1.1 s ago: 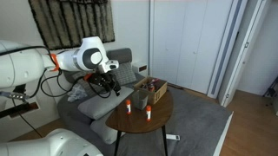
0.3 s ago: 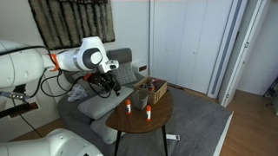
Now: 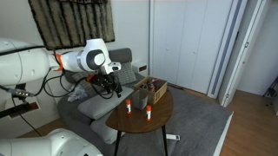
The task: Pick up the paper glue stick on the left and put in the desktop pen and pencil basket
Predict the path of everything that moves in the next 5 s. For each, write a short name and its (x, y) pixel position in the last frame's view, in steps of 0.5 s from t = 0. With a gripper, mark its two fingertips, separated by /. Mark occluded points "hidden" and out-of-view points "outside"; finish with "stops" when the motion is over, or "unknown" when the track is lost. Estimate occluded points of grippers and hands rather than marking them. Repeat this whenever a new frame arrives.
orange and white glue stick: (129, 107) (129, 107) (129, 107) (129, 107) (130, 107) (129, 100) (129, 86) (133, 83) (139, 86) (140, 89) (140, 94)
gripper: (120, 97)/(111, 93) (126, 98)/(116, 95) (132, 100)/(122, 98) (133, 103)/(125, 101) (131, 104)/(128, 103) (130, 98)/(126, 97) (129, 78)/(125, 78) (134, 80)/(130, 79) (141, 83)/(138, 82) (141, 86)/(138, 85) (141, 91)/(138, 90)

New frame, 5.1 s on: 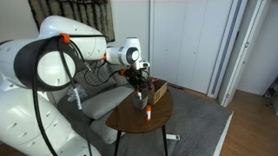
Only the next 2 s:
orange and white glue stick: (139, 94) (140, 99) (141, 101) stops
gripper: (141, 92)/(137, 91) (142, 95)/(138, 94) (143, 97)/(138, 95) (146, 90)/(137, 87) (145, 85)/(135, 81)

